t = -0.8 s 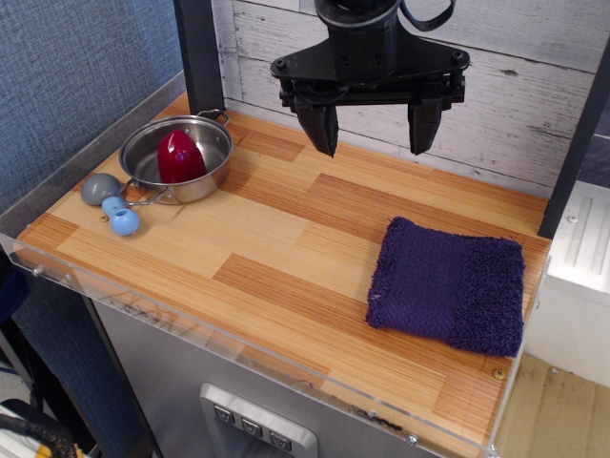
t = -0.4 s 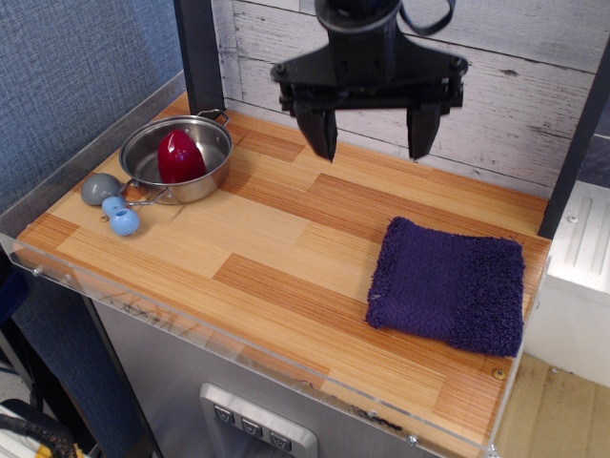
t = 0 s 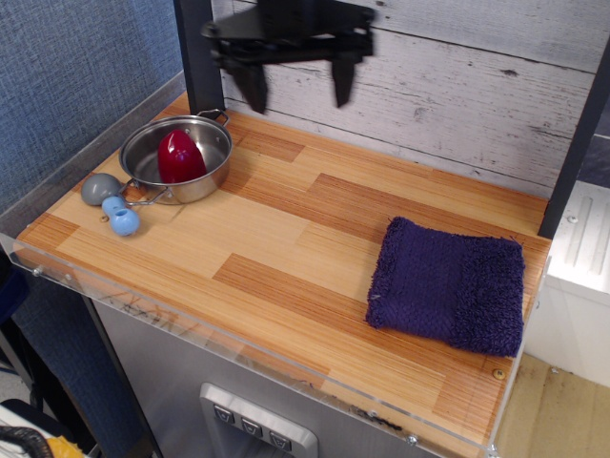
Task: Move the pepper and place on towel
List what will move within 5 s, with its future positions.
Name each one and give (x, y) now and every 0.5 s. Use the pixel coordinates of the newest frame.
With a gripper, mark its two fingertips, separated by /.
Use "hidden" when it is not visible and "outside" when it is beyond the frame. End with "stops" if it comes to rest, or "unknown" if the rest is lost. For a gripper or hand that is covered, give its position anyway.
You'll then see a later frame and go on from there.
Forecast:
red pepper: (181, 159) (181, 159) (181, 159) (181, 159) (180, 160) (172, 160) (169, 160) (180, 111) (239, 72) (312, 79) (371, 160)
black robot gripper: (260, 113)/(341, 106) (183, 119)/(255, 106) (154, 134)/(220, 116) (144, 155)/(207, 136) (142, 172)/(204, 155) (145, 178)/(198, 165) (146, 178)/(196, 167) (156, 130)/(209, 115) (211, 93)/(270, 76) (281, 102)/(345, 88) (337, 178)/(406, 174)

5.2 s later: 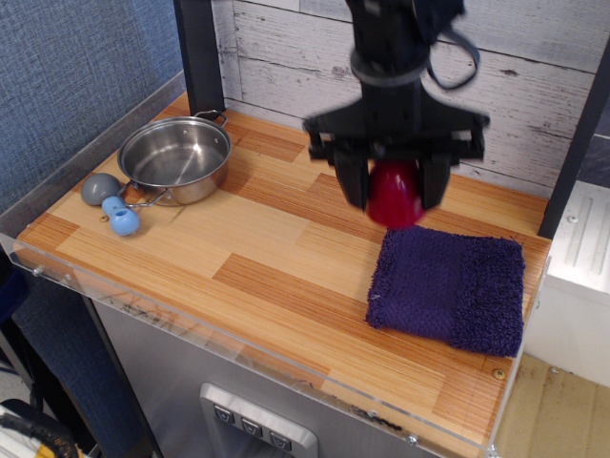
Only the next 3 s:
red pepper: (395, 193) (413, 247) (422, 268) (421, 265) (415, 263) stops
black robot gripper: (359, 209)/(430, 208) (379, 260)/(447, 267) (388, 287)/(457, 296) (376, 258)/(450, 261) (355, 204)/(434, 197) (331, 149)/(415, 133) (310, 115)/(396, 94)

